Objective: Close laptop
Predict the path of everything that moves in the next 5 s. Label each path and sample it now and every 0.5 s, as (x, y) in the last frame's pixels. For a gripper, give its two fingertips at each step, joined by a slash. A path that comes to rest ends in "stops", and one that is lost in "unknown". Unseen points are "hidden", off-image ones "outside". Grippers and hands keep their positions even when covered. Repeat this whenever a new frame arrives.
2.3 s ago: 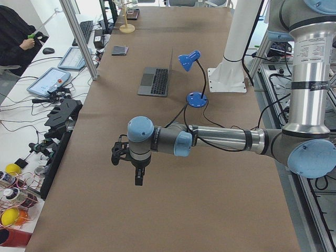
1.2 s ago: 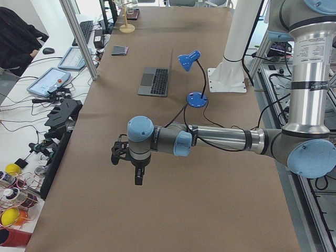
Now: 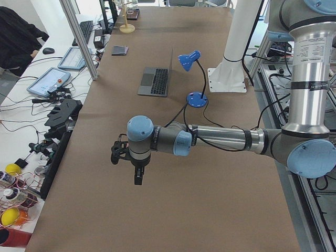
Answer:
robot's left gripper: (139, 181)/(142, 162) (139, 181)/(142, 162) (133, 176)/(137, 157) (122, 161)/(128, 145) (122, 136)/(127, 121) (139, 106)/(140, 95) (155, 93)/(155, 93) (166, 87)/(166, 87) (174, 83)/(174, 83) (177, 78)/(177, 78) (177, 75)/(177, 75)
robot's right gripper: (165, 6)/(165, 2) (165, 6)/(165, 2) (163, 6)/(162, 2) (156, 12)/(155, 9) (153, 19)/(153, 17) (162, 27)/(162, 25) (176, 35)/(176, 35) (185, 39)/(185, 39) (189, 43)/(189, 43) (186, 47)/(186, 47) (181, 48)/(181, 48)

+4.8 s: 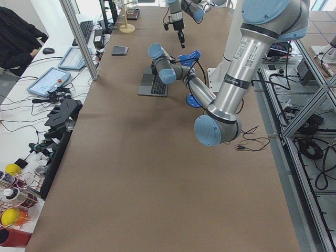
robot's left gripper: (178, 76)/(178, 76) (177, 74)/(177, 74) (174, 72)/(174, 72) (163, 71)/(163, 71) (154, 74)/(154, 74) (149, 78)/(149, 78) (147, 82)/(147, 82) (142, 87)/(142, 87) (142, 87)/(142, 87) (140, 81)/(140, 80) (130, 93)/(130, 83)
robot's right gripper: (184, 48)/(184, 48) (177, 49)/(177, 49) (170, 50)/(170, 50) (165, 49)/(165, 49) (157, 54)/(157, 54) (148, 60)/(148, 60) (143, 66)/(143, 66) (143, 71)/(143, 71) (143, 71)/(143, 71) (140, 60)/(140, 60) (140, 38)/(142, 36)

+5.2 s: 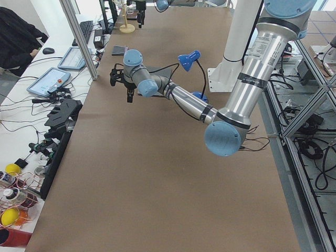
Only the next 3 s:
robot's left gripper: (130, 101)/(131, 88) (131, 126)/(133, 112) (138, 158)/(140, 141) (139, 175)/(143, 157) (141, 182)/(144, 164) stops
robot's right gripper: (141, 29)/(143, 26) (147, 12)/(147, 7) (156, 4)/outside (161, 4)/outside stops

